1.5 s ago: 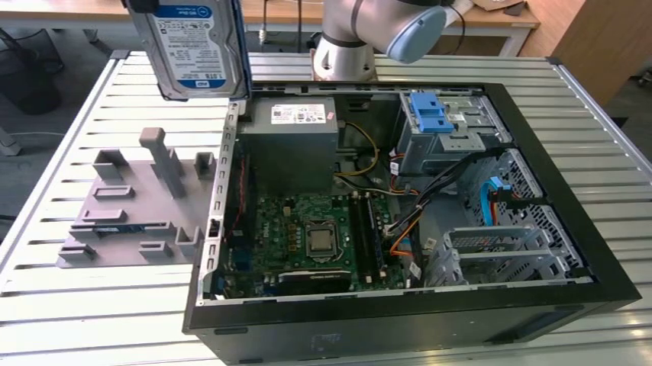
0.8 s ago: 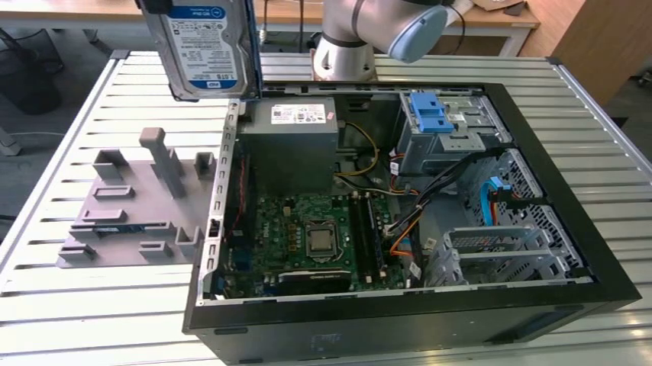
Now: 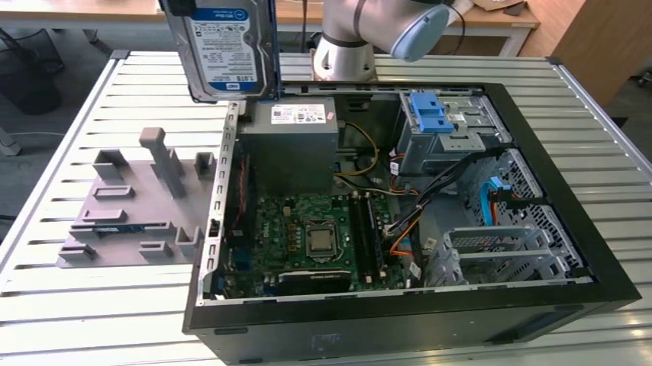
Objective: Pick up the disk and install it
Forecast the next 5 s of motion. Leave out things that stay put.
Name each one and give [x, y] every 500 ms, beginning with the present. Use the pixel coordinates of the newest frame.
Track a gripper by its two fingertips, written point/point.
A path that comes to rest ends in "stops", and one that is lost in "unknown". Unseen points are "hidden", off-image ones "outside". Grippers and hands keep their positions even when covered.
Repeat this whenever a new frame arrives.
hard disk in blue caddy: [224, 40] [235, 42] [245, 44] [256, 46] [267, 48] [278, 51] [287, 53] [294, 56] [302, 58] [310, 61] [318, 64]
gripper: [191, 3]/[186, 16] [203, 6]/[198, 18] [213, 8]/[209, 21] [224, 10]/[220, 23] [235, 13]/[232, 25] [246, 15]/[244, 28] [256, 17]/[254, 31] [265, 20]/[264, 33] [273, 22]/[272, 36] [277, 25]/[276, 39] [280, 30]/[279, 44]

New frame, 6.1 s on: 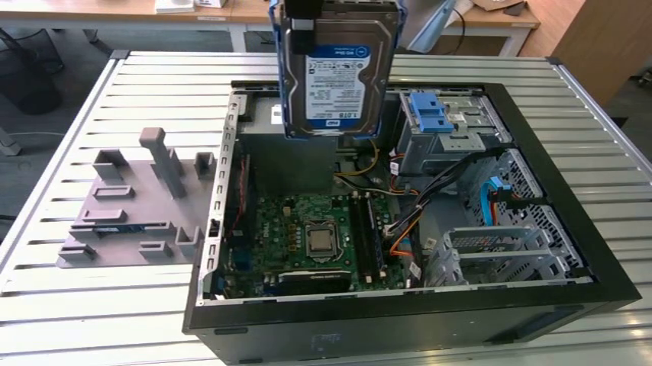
hard disk in blue caddy: [335, 71] [346, 72] [357, 72] [368, 73] [373, 73] [373, 73] [374, 73] [375, 76] [376, 79] [378, 83] [380, 88]
gripper: [302, 37]/[303, 53] [321, 38]/[322, 54] [337, 40]/[339, 55] [339, 40]/[341, 55] [339, 40]/[342, 55] [341, 40]/[343, 55] [341, 40]/[343, 55] [341, 42]/[344, 57] [342, 46]/[344, 62] [343, 49]/[345, 65] [345, 53]/[347, 69]

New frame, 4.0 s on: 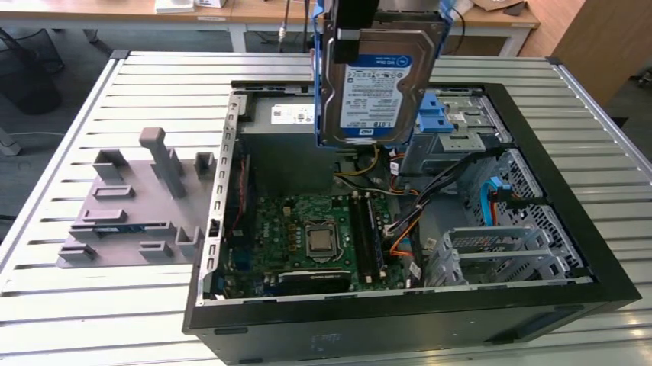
hard disk in blue caddy: [376, 79] [378, 83] [380, 88] [383, 92] [388, 98] [393, 104] [402, 113] [412, 121] [421, 129] [432, 138] [445, 145]
gripper: [342, 46]/[344, 62] [343, 49]/[345, 65] [345, 53]/[347, 69] [347, 56]/[349, 73] [349, 64]/[351, 82] [354, 70]/[357, 89] [367, 72]/[370, 91] [374, 79]/[378, 98] [380, 93]/[384, 113] [392, 103]/[397, 124] [408, 109]/[414, 131]

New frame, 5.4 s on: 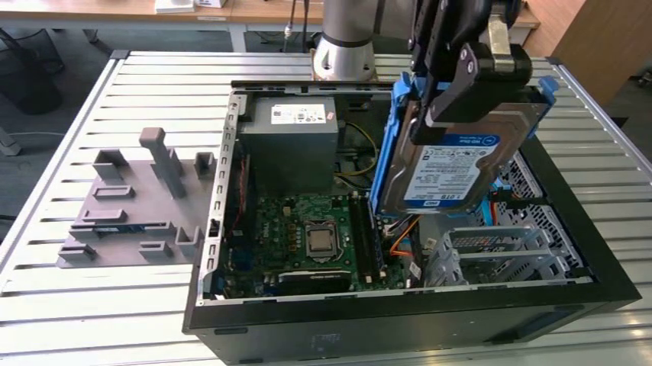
hard disk in blue caddy: [455, 150] [463, 157] [471, 163] [480, 168] [492, 170] [503, 172] [514, 173] [524, 175] [528, 176] [530, 178] [533, 180]
gripper: [417, 116]/[423, 139] [423, 124]/[431, 148] [430, 132]/[438, 156] [440, 136]/[449, 160] [452, 139]/[462, 164] [467, 141]/[477, 166] [479, 144]/[490, 168] [491, 145]/[503, 170] [498, 146]/[510, 171] [504, 149]/[516, 173] [507, 152]/[520, 176]

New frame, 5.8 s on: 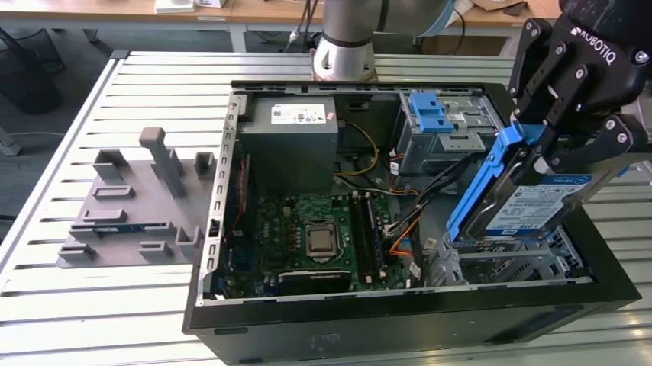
hard disk in blue caddy: [537, 183] [537, 183] [537, 183] [539, 184] [541, 186] [539, 188] [537, 190] [536, 192] [534, 194] stops
gripper: [511, 154]/[523, 178] [511, 155]/[523, 179] [511, 155]/[523, 179] [514, 155]/[526, 179] [516, 158]/[528, 182] [514, 161]/[527, 184] [513, 164]/[525, 187] [512, 166]/[524, 189] [511, 167]/[523, 191] stops

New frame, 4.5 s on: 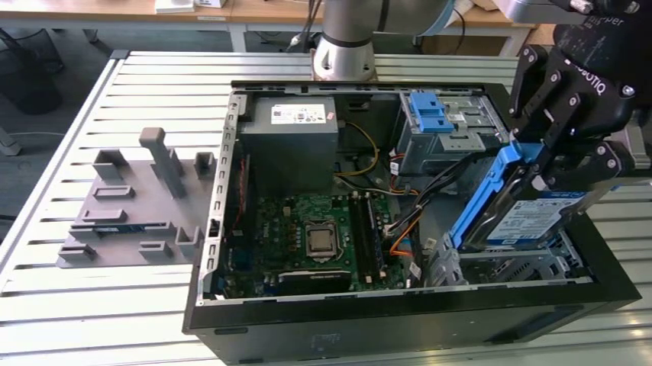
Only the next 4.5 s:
hard disk in blue caddy: [533, 195] [532, 197] [531, 199] [530, 200] [529, 202] [528, 204] [526, 206] [525, 208] [523, 209] [521, 212]
gripper: [510, 169]/[521, 193] [509, 171]/[520, 195] [507, 174]/[519, 197] [506, 176]/[518, 199] [506, 178]/[516, 202] [505, 180]/[516, 204] [504, 182]/[515, 206] [503, 184]/[514, 208] [502, 187]/[513, 210] [501, 189]/[511, 212]

